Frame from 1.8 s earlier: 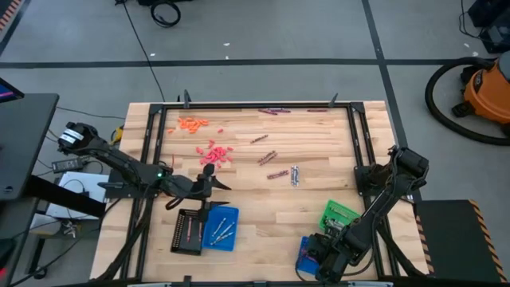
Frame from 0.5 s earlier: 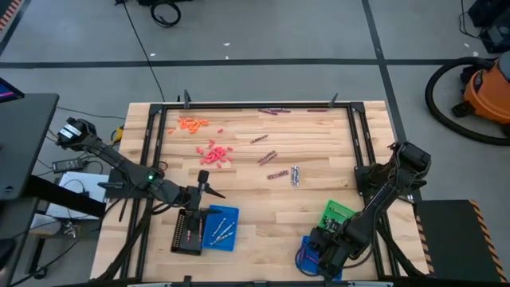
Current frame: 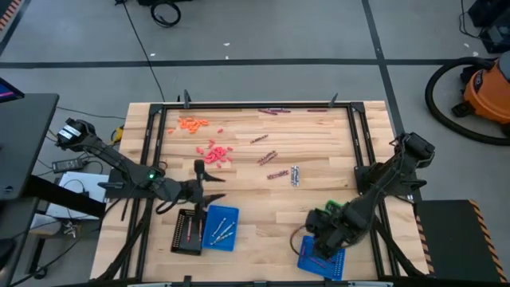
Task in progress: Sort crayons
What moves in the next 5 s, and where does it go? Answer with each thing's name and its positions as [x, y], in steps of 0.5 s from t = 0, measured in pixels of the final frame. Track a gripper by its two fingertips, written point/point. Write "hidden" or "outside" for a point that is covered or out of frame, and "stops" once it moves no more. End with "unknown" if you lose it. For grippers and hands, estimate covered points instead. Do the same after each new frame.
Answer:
pink crayon: [259, 139] [259, 139] [259, 139] [259, 139] [259, 139] [259, 139] [259, 139] [260, 138] [257, 139] [243, 153] [232, 165]
robot's left gripper: [226, 181]/[226, 194] [226, 168]/[226, 180] [226, 158]/[227, 170] stops
robot's right gripper: [315, 237]/[317, 231] [296, 197]/[297, 192] [281, 169]/[281, 163] [266, 154]/[267, 149] [253, 145]/[254, 140] [255, 138]/[257, 134] [259, 143]/[260, 139] [260, 143]/[260, 143] [257, 145]/[257, 144] [240, 160]/[240, 159] [230, 166]/[230, 165]

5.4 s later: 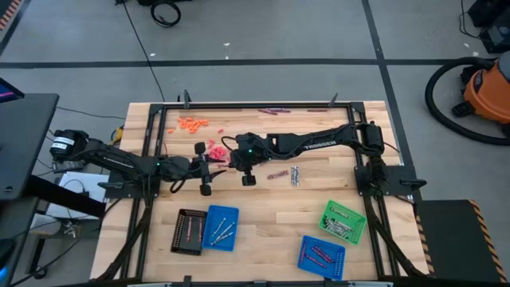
pink crayon: [228, 166] [228, 166] [228, 170] [212, 188] [203, 199] hidden hidden hidden hidden hidden hidden
robot's left gripper: [226, 162]/[227, 170] [226, 165]/[226, 166] [225, 169]/[225, 171] [214, 183]/[214, 185] [197, 207]/[198, 209] [186, 228]/[187, 229] [180, 239]/[183, 242] [188, 232]/[192, 237] [208, 226]/[209, 233] [215, 218]/[215, 226] [215, 218]/[215, 226]
robot's right gripper: [229, 167]/[229, 166] [229, 169]/[229, 166] [239, 171]/[238, 165] [249, 169]/[250, 163] [247, 168]/[248, 162] [246, 179]/[246, 173] [247, 184]/[247, 177] [250, 182]/[250, 176] [268, 174]/[267, 169] [276, 174]/[275, 169] [278, 175]/[277, 170]

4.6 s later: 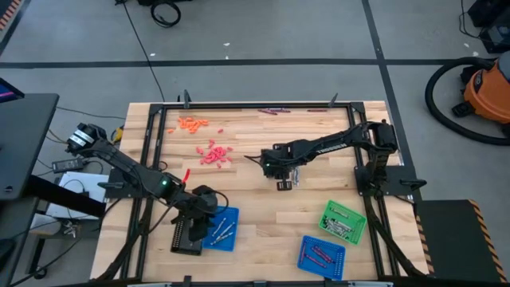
pink crayon: hidden hidden [277, 174] [269, 170] [254, 185] [249, 191] [249, 191] [248, 193] [227, 204] [206, 222] [195, 231]
robot's left gripper: [215, 217]/[215, 226] [215, 218]/[215, 226] [224, 204]/[225, 213] [232, 186]/[235, 198] [239, 184]/[242, 197] [245, 184]/[247, 196] [246, 189]/[246, 192] [243, 192]/[244, 194] [226, 198]/[226, 200] [202, 227]/[202, 229] [190, 234]/[191, 236]
robot's right gripper: [276, 174]/[275, 169] [278, 175]/[277, 170] [277, 173]/[277, 172] [269, 172]/[268, 171] [255, 186]/[255, 184] [251, 194]/[250, 192] [250, 194]/[249, 192] [252, 197]/[251, 191] [254, 189]/[254, 182] [252, 188]/[251, 181] [250, 187]/[249, 180]

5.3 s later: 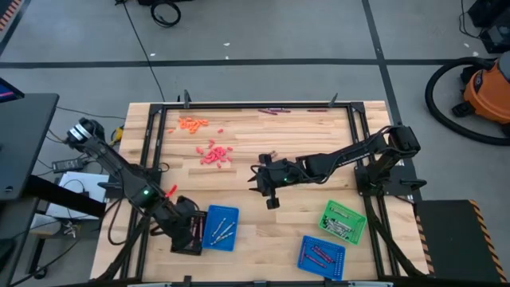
pink crayon: [194, 230] hidden hidden [182, 233] stops
pink crayon: hidden hidden hidden hidden [280, 179] [280, 179] [279, 178] [276, 177] [261, 182] [252, 187] [250, 188]
robot's left gripper: [185, 235]/[186, 237] [183, 237]/[185, 240] [185, 228]/[188, 235] [196, 224]/[197, 231] [207, 213]/[208, 221] [219, 202]/[219, 210] [229, 195]/[229, 204] [232, 187]/[233, 195] [233, 178]/[237, 191] [242, 181]/[245, 192] [247, 180]/[249, 189]
robot's right gripper: [249, 189]/[248, 182] [249, 189]/[248, 182] [253, 187]/[252, 180] [265, 184]/[265, 177] [277, 180]/[277, 174] [278, 181]/[278, 175] [278, 180]/[278, 178] [274, 179]/[274, 178] [262, 183]/[261, 181] [252, 190]/[252, 189] [251, 189]/[250, 188]

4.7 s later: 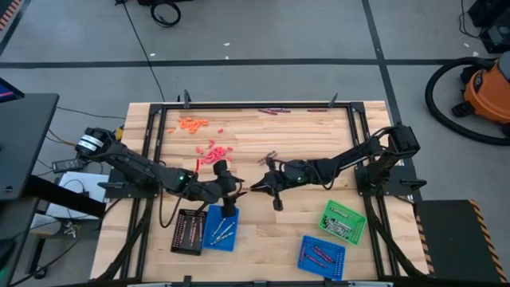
pink crayon: [250, 189] [249, 188] [249, 187] [233, 193] [210, 214] [201, 221] [194, 226] hidden hidden [187, 230] [187, 230]
robot's left gripper: [245, 180]/[247, 191] [247, 181]/[249, 188] [248, 185]/[248, 186] [232, 191]/[232, 192] [208, 211]/[208, 212] [196, 225]/[197, 226] [184, 235]/[185, 236] [182, 235]/[184, 238] [188, 234]/[190, 240] [214, 188]/[216, 196] [221, 172]/[222, 179]
robot's right gripper: [251, 190]/[251, 188] [251, 189]/[250, 188] [251, 190]/[250, 187] [253, 187]/[252, 179] [250, 178]/[250, 169] [249, 174]/[249, 165] [249, 175]/[249, 166] [249, 175]/[249, 166] [249, 175]/[249, 166] [252, 175]/[252, 167] [256, 168]/[257, 160]

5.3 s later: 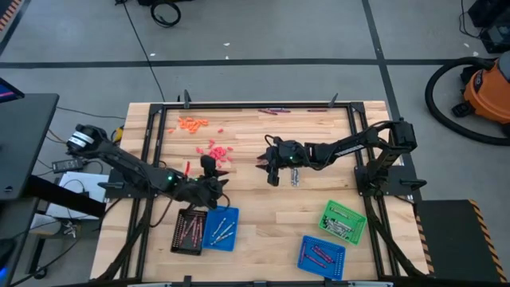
pink crayon: [269, 159] [269, 160] [269, 160] [269, 161] [270, 163] [270, 165] [263, 166] [253, 166] [250, 167] [247, 168] [245, 169]
robot's left gripper: [229, 172]/[229, 179] [233, 170]/[232, 177] [233, 163]/[233, 171] [233, 163]/[233, 171] [233, 163]/[233, 171] [233, 163]/[233, 171] [233, 162]/[234, 171] [237, 164]/[237, 175] [240, 164]/[240, 175] [241, 163]/[242, 174] [242, 167]/[242, 171]
robot's right gripper: [256, 166]/[257, 158] [257, 164]/[258, 157] [265, 163]/[266, 156] [268, 163]/[269, 156] [272, 166]/[273, 160] [273, 167]/[273, 166] [263, 168]/[263, 166] [249, 169]/[249, 167] [245, 172]/[245, 170] stops

